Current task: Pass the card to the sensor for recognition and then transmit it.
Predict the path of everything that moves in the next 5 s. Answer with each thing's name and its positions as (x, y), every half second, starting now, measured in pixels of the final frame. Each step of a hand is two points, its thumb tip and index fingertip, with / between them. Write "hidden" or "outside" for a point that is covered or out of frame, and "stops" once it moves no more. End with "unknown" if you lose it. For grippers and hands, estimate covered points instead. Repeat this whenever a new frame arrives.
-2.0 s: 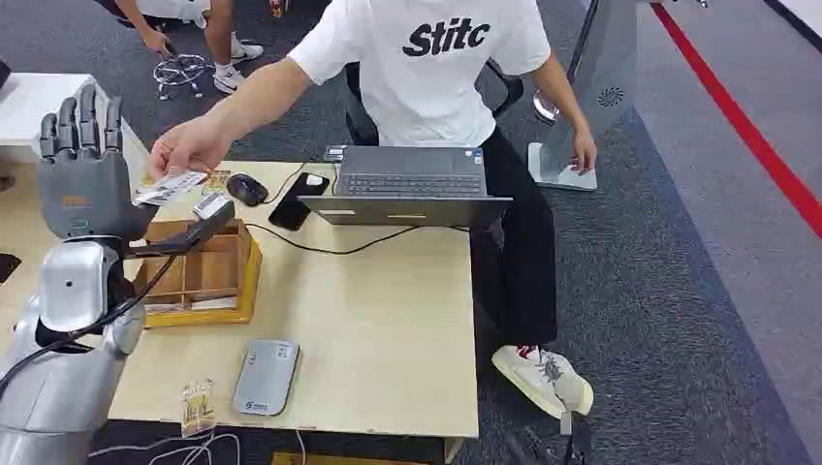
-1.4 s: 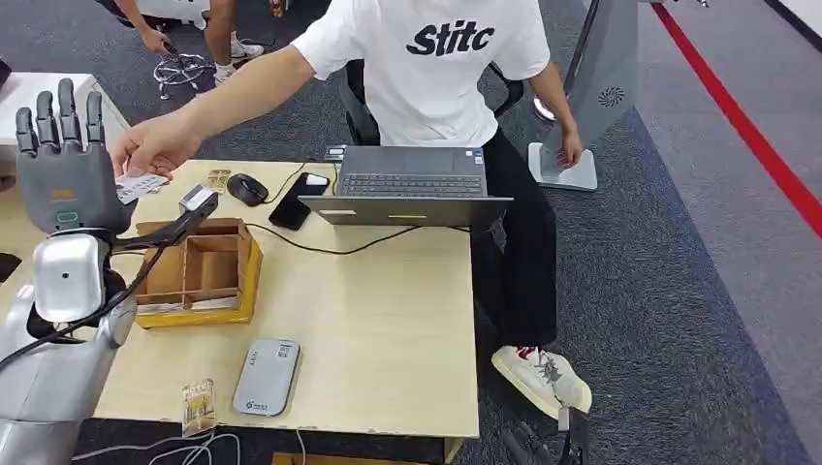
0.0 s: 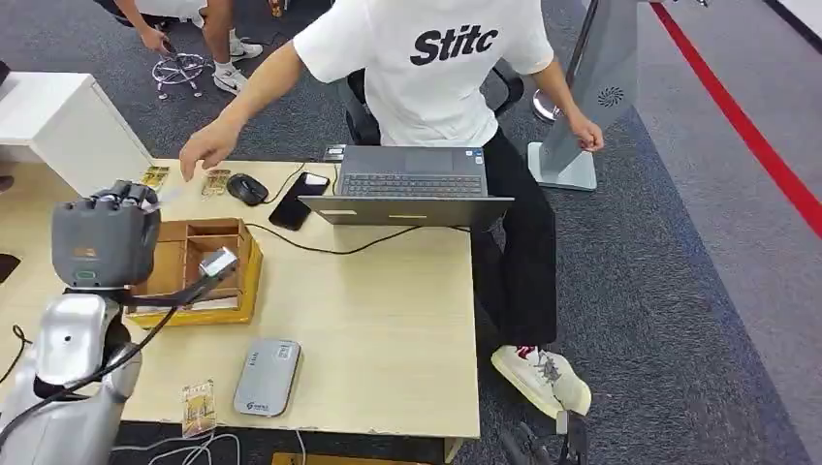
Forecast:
white ID card: (161, 202) (240, 274) (249, 299) (263, 359) (266, 364) (264, 362) (214, 280) (174, 221) (173, 191) (193, 184) (204, 189)
yellow picture card: (216, 182) (215, 186) (189, 257) (162, 306) stops
left robot hand: (154, 209)/(150, 197) (232, 284)/(231, 269) (244, 311)/(246, 293) (264, 377)/(270, 359) (267, 381)/(273, 361) (262, 374)/(269, 356) (213, 290)/(214, 272) (171, 232)/(169, 215) (170, 241)/(154, 184) (183, 264)/(167, 181) (190, 325)/(195, 245)
human hand on the left: (205, 167)/(186, 179) (220, 175)/(210, 178) (201, 236)/(183, 253) (202, 272)/(176, 296) (196, 213)/(179, 230) (205, 205)/(191, 220) (215, 206)/(187, 213) (200, 210)/(173, 211) (187, 184)/(174, 184) (202, 172)/(188, 176) (216, 171)/(195, 184)
human hand on the right: (582, 143)/(592, 150) (502, 13)/(499, 23) (477, 4)/(471, 0) (470, 7)/(463, 0) (459, 8)/(451, 1) (471, 4)/(464, 0) (475, 3)/(468, 0) (477, 4)/(471, 0) (484, 5)/(479, 0) stops

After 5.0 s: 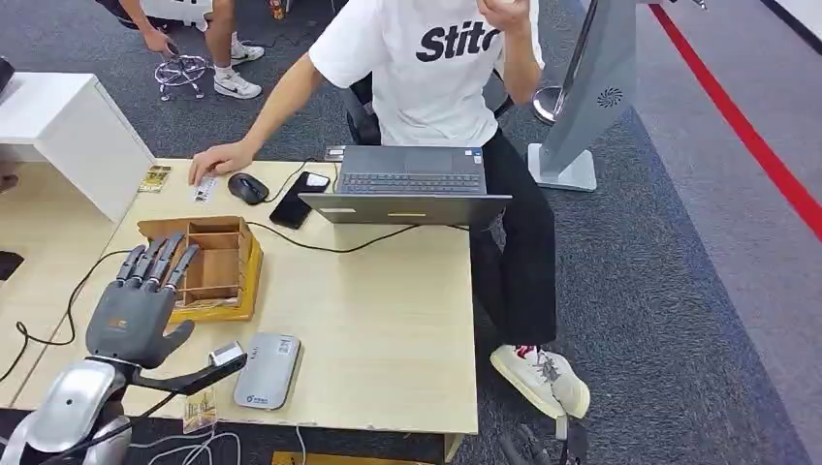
yellow picture card: (162, 306) (162, 306) (162, 306) (162, 306) (162, 306) (162, 306) (162, 306) (187, 299) (169, 234) (157, 208) (161, 204)
left robot hand: (190, 325)/(195, 245) (191, 352)/(204, 276) (180, 328)/(184, 256) (181, 326)/(178, 253) (187, 323)/(178, 250) (199, 321)/(187, 250) (195, 307)/(193, 283) (191, 306)/(189, 290) (162, 243)/(161, 229) (146, 218)/(144, 203) (148, 220)/(141, 193)
right robot hand: (523, 428)/(503, 437) (523, 425)/(503, 437) (520, 424)/(501, 435) (518, 423)/(498, 435) (516, 423)/(496, 434) (516, 423)/(496, 434) (515, 421)/(496, 434) (514, 421)/(495, 433) stops
human hand on the left: (216, 171)/(195, 184) (216, 171)/(195, 182) (216, 171)/(198, 182) (216, 171)/(199, 182) (216, 171)/(199, 182) (216, 171)/(199, 182) (216, 172)/(198, 182) (216, 198)/(194, 204) (240, 216)/(214, 231) (163, 213)/(139, 193) (164, 197)/(149, 200)

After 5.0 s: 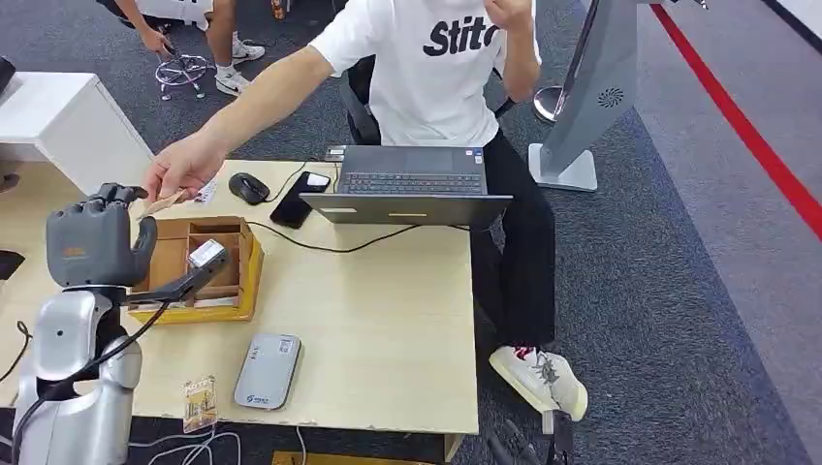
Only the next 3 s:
yellow picture card: (161, 204) (154, 188) (153, 180) stops
left robot hand: (148, 220)/(141, 193) (144, 248)/(79, 196) (118, 265)/(6, 257) outside outside outside outside
human hand on the left: (164, 197)/(149, 200) (163, 173)/(148, 171) (172, 174)/(157, 175) (168, 181)/(153, 188) (215, 166)/(202, 171) (344, 144)/(336, 148) (428, 152)/(425, 163)
human hand on the right: (489, 10)/(485, 0) (492, 11)/(489, 0) (480, 12)/(478, 0) (469, 14)/(468, 0) (462, 15)/(460, 1) (469, 14)/(468, 1) (484, 12)/(483, 1)

